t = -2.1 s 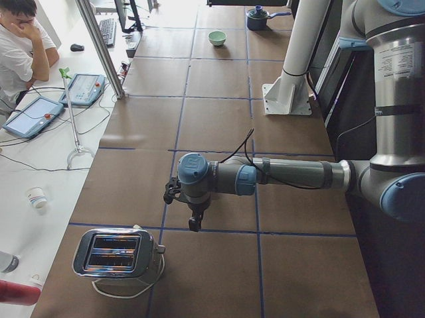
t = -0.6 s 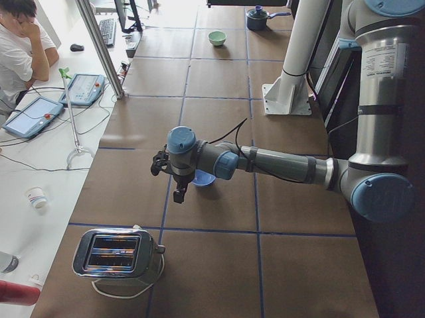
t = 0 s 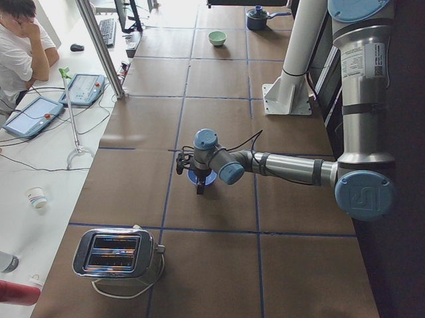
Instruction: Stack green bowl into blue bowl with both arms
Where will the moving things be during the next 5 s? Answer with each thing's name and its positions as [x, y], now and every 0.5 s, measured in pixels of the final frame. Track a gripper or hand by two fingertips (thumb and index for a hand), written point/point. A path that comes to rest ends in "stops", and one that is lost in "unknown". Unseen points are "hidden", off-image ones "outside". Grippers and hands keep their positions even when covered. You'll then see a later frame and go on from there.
blue bowl: [202, 176] [202, 171] [202, 166] [205, 134] [207, 95] [208, 90] stops
robot's left gripper: [200, 193]/[201, 175] [204, 194]/[204, 180] [204, 180]/[204, 179] [196, 128]/[196, 127] [209, 99]/[209, 98] [211, 98]/[211, 98] [211, 100]/[211, 99] [209, 102]/[208, 92] [188, 137]/[194, 124] [190, 210]/[199, 189] [197, 227]/[204, 204]
robot's right gripper: [209, 8]/[208, 3] [210, 9]/[208, 3] [210, 9]/[208, 3] [210, 9]/[208, 3] [210, 8]/[208, 3] [210, 8]/[208, 3] [210, 8]/[208, 3] [208, 8]/[206, 2] [205, 10]/[203, 5] [205, 12]/[203, 7] [209, 24]/[208, 19]

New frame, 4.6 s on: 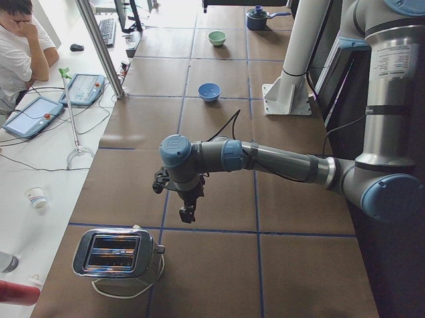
green bowl: [217, 38] [217, 38] [216, 39] [211, 40] [206, 42] [205, 52] [208, 70] [210, 86] stops
robot's left gripper: [193, 218]/[201, 196] [197, 227]/[204, 204] stops
robot's right gripper: [205, 13]/[203, 8] [210, 26]/[209, 21] [219, 36]/[217, 31] [219, 37]/[218, 35] [212, 37]/[212, 37] [205, 52]/[205, 52] [211, 75]/[211, 74] [214, 81]/[215, 81] [215, 83]/[215, 82] [207, 80]/[211, 74] [193, 54]/[195, 48]

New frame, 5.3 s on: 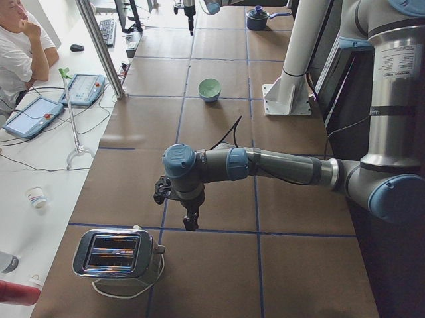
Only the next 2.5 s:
hand on the left: [20, 26]/[22, 20] [21, 26]/[23, 20] [22, 26]/[25, 21] [25, 26]/[29, 21] [39, 32]/[43, 28] [71, 46]/[75, 43]
robot's right gripper: [192, 36]/[193, 30] [209, 13]/[207, 8] [215, 11]/[213, 5] stops

